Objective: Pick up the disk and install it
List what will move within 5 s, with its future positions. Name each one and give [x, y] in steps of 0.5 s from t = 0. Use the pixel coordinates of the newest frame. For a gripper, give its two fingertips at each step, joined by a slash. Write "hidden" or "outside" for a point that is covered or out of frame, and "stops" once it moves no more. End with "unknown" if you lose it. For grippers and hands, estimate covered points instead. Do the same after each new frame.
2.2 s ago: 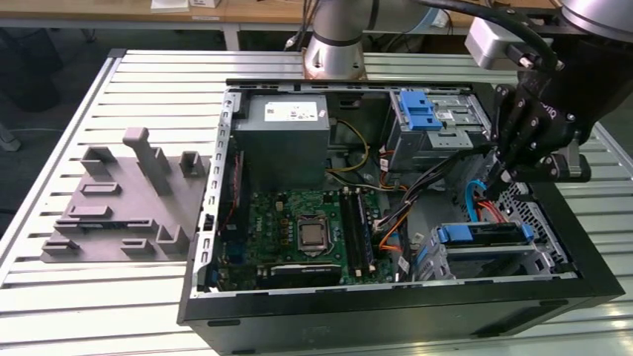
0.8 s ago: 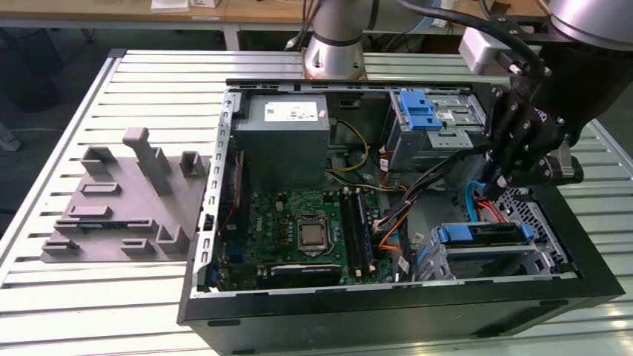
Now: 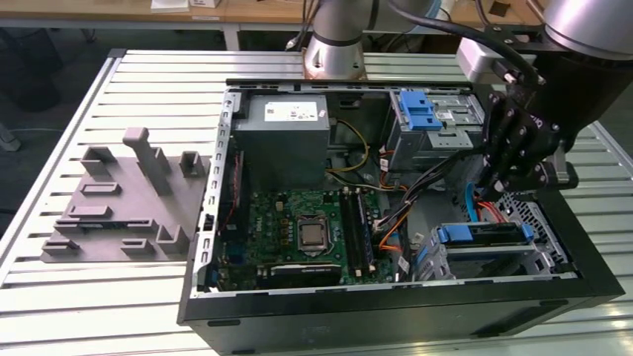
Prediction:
gripper: [485, 186]/[490, 196] [486, 190]/[488, 195] [485, 192]/[487, 196] [486, 195]/[488, 199] [487, 196]/[489, 200] [487, 200]/[489, 205] [486, 202]/[488, 206] [486, 204]/[488, 208] [487, 210]/[489, 214] stops

